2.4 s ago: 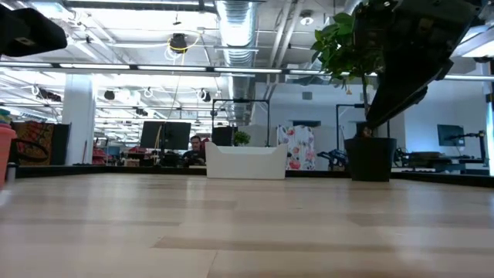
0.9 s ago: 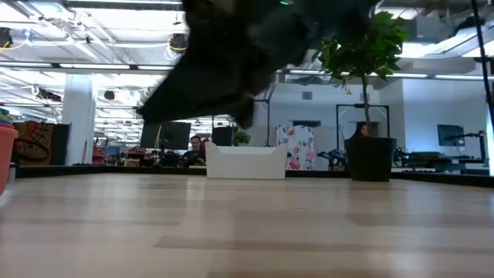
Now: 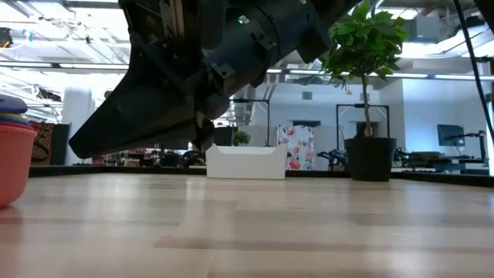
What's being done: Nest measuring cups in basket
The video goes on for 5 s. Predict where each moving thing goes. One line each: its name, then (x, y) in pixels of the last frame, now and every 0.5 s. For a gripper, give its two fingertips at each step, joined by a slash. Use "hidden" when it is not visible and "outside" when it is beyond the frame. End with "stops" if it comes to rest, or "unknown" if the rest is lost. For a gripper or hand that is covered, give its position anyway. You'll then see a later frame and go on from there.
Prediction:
stack of colorful measuring cups: (5, 152) (5, 152) (8, 152) (14, 154) (15, 154) (15, 154) (15, 154) (16, 154) (21, 154) (36, 154) (62, 154)
robot's left gripper: outside outside outside outside outside outside (22, 38)/outside outside (3, 119)/outside (20, 137)/outside (32, 146)/(11, 156)
robot's right gripper: (78, 149)/(80, 151) (70, 140)/(72, 141) (58, 127)/(60, 128) (44, 115)/(46, 117) (59, 121)/(61, 123) (163, 113)/(164, 118) (290, 101)/(290, 105) (305, 111)/(305, 115) (304, 110)/(304, 113) (306, 110)/(307, 113) (311, 108)/(311, 111)

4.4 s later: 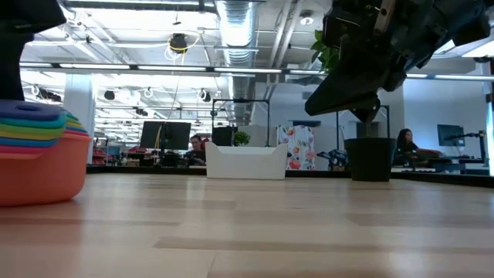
stack of colorful measuring cups: (31, 154) (57, 154) (92, 148) (140, 131) (215, 134) (237, 128) (249, 132) (245, 150) (243, 159) stops
robot's left gripper: (13, 140)/outside (27, 145)/(2, 157) (51, 143)/(33, 153) (117, 118)/(108, 124) (204, 125)/(201, 129) (247, 109)/(247, 111) (243, 127)/(244, 128) (240, 149)/(241, 151) (236, 153)/(238, 155) (254, 127)/(258, 128) (285, 78)/(288, 73)
robot's right gripper: (306, 110)/(306, 113) (309, 108)/(309, 112) (315, 107)/(315, 111) (356, 88)/(355, 92) (389, 95)/(388, 99) (391, 104)/(391, 107) (383, 98)/(384, 101) (379, 93)/(381, 97) (376, 89)/(378, 93) (365, 101)/(367, 103) (361, 63)/(361, 65)

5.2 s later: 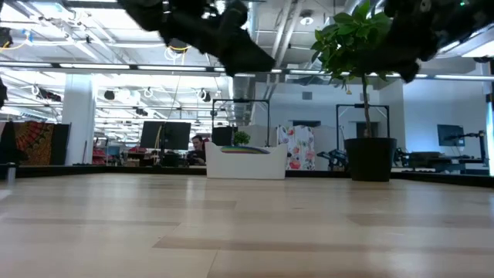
robot's left gripper: (273, 70)/(275, 64) (226, 52)/(227, 47) (193, 63)/(193, 60) (158, 65)/(158, 65) (142, 63)/(142, 63) (136, 60)/(136, 60) (128, 74)/(128, 74) (129, 77)/(129, 77) (122, 77)/(122, 77) (122, 82)/(122, 82) (122, 82)/(122, 82)
robot's right gripper: (356, 67)/(356, 70) (349, 48)/(348, 48) (366, 53)/(366, 54) (385, 49)/(385, 50) (389, 68)/(388, 69) (390, 72)/(389, 73) (391, 67)/(390, 69) (391, 73)/(391, 74) stops

